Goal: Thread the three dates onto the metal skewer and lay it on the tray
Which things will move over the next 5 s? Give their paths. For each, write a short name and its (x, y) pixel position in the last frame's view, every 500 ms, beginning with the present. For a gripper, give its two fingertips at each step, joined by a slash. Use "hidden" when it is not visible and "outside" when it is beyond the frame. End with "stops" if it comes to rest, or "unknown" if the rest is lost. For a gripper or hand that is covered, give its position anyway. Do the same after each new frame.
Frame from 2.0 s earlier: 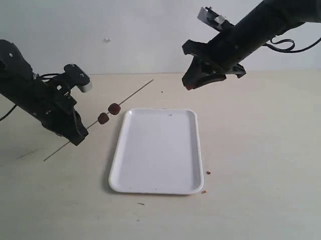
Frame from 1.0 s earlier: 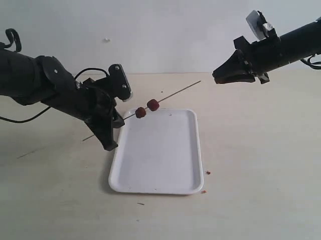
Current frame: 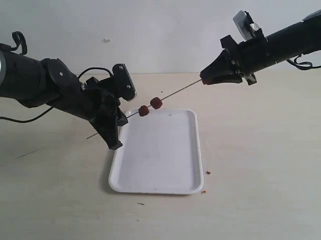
thin metal skewer: (145, 109) (146, 109) (153, 104) (160, 100) (162, 92) (155, 84) (161, 117) (156, 149) (151, 147) (148, 147) (151, 149)
dark red date: (143, 111) (144, 111) (151, 106) (158, 102) (159, 94) (154, 87) (162, 115) (159, 143) hidden hidden (149, 143)
dark red date: (156, 104) (157, 103) (164, 98) (171, 95) (172, 85) (164, 75) (171, 94) hidden hidden hidden hidden
dark red date: (206, 79) (205, 80) (206, 82) (201, 82) (192, 74) (179, 60) (177, 84) (162, 117) (156, 116) (152, 116) (153, 116)
robot's left gripper: (126, 122)/(126, 123) (127, 122)/(128, 123) (134, 116)/(134, 117) (141, 112)/(142, 113) (143, 105)/(144, 106) (139, 99)/(140, 100) (155, 136)/(156, 136) (161, 164)/(163, 164) (150, 165)/(176, 156) (148, 160)/(174, 152) (153, 157)/(181, 153)
robot's right gripper: (201, 77)/(206, 82) (200, 78)/(205, 83) (200, 79)/(205, 84) (194, 81)/(199, 86) (182, 74)/(198, 90) (193, 63)/(208, 79) (223, 41)/(223, 41) (217, 8)/(217, 8) stops

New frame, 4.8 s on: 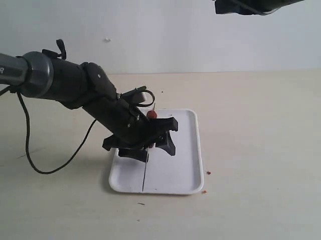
thin metal skewer: (148, 147) (155, 151) stops
robot's left gripper: (151, 160)/(178, 153) (139, 159)/(167, 159) (144, 108)/(144, 108) (55, 75)/(56, 76) outside outside outside outside outside stops
robot's right gripper: (215, 9)/(215, 9) (215, 9)/(215, 9) outside outside outside outside outside outside outside outside outside

